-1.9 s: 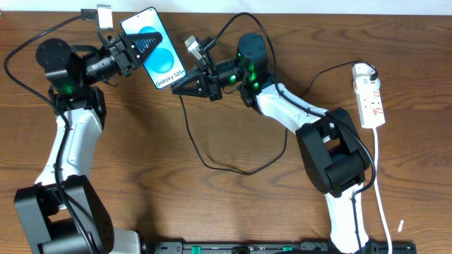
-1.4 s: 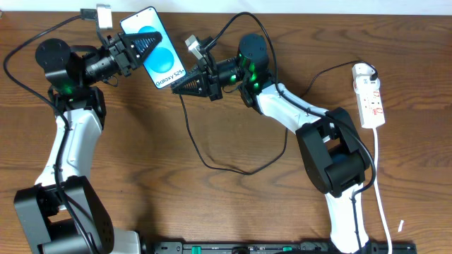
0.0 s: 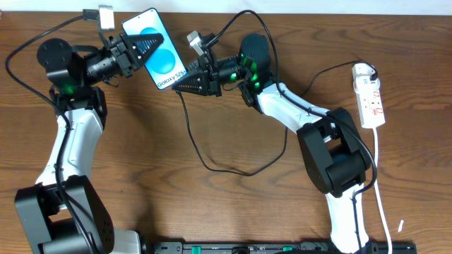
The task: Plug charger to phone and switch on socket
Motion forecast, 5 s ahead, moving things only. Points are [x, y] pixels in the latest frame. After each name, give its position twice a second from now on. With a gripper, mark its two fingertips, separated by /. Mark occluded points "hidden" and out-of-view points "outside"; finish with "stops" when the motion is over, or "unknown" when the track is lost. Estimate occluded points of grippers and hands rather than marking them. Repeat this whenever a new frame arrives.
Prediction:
blue-screen smartphone: [155, 49] [148, 48] [141, 48] [138, 52] [142, 63] [147, 74] [151, 85] [153, 97] [152, 106] [150, 110] [150, 110]
black charging cable: [273, 162] [271, 161] [269, 160] [268, 160] [270, 160] [275, 161] [279, 163] [282, 163] stops
robot's left gripper: [162, 39]/[162, 39] [160, 39]/[161, 39] [146, 37]/[146, 37] [142, 40]/[142, 40] [143, 52]/[144, 51] [147, 65]/[147, 65] [150, 76]/[150, 75] [150, 92]/[150, 92] [145, 102]/[145, 101] [144, 104]/[146, 101] [141, 105]/[149, 89]
robot's right gripper: [170, 86]/[168, 82] [171, 92]/[165, 72] [182, 76]/[183, 65] [192, 71]/[206, 69] [196, 70]/[214, 66] [198, 70]/[218, 67] stops

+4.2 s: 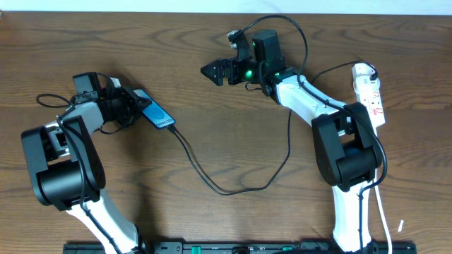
robot's left gripper: [145, 102]/[145, 101] [142, 105]/[148, 94] [141, 105]/[149, 88] [140, 108]/[149, 88] [136, 111]/[147, 90] [135, 113]/[146, 92] [131, 118]/[143, 96] [125, 114]/[139, 92] [116, 100]/[135, 81] [109, 92]/[131, 76] [110, 94]/[134, 80]

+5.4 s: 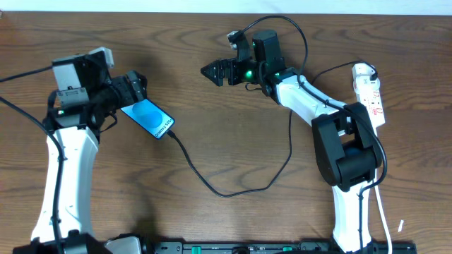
robot's right gripper: [199, 71]/[219, 68] [199, 71]/[219, 68] [199, 71]/[219, 68] [208, 73]/[227, 71] [226, 65]/[250, 61] [288, 50]/[316, 53] [320, 54]/[348, 63] [340, 59]/[367, 72] [351, 62]/[379, 75] [371, 70]/[404, 84] [389, 79]/[423, 94]

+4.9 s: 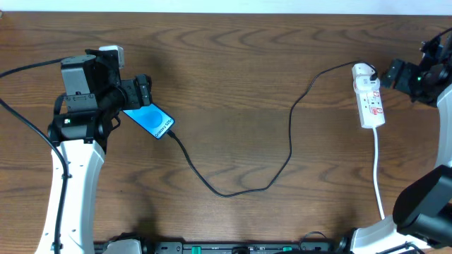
robot's right gripper: [388, 76]/[422, 91] [377, 91]/[408, 105] [374, 88]/[404, 100] [372, 84]/[402, 96] [369, 85]/[398, 97] [363, 85]/[390, 95] [356, 86]/[383, 94] [352, 83]/[378, 89] [350, 86]/[376, 93] stops

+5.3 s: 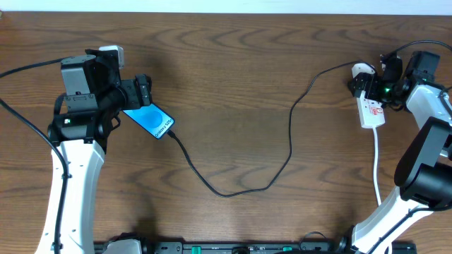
robot's right gripper: [348, 85]/[374, 92] [348, 85]/[373, 93] [347, 84]/[373, 93] [346, 84]/[372, 93] [346, 85]/[372, 95] [344, 85]/[370, 97] [345, 90]/[374, 102] [355, 87]/[386, 102] [367, 76]/[400, 92] stops

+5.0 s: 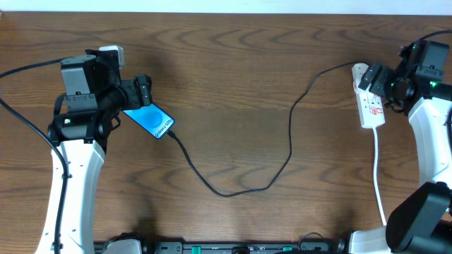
robot's left gripper: [118, 81]/[151, 79] [118, 81]/[151, 79] [116, 84]/[150, 83] [116, 91]/[151, 92] [121, 103]/[159, 105] [123, 128]/[159, 130] [122, 142]/[158, 143] [123, 145]/[158, 146] stops

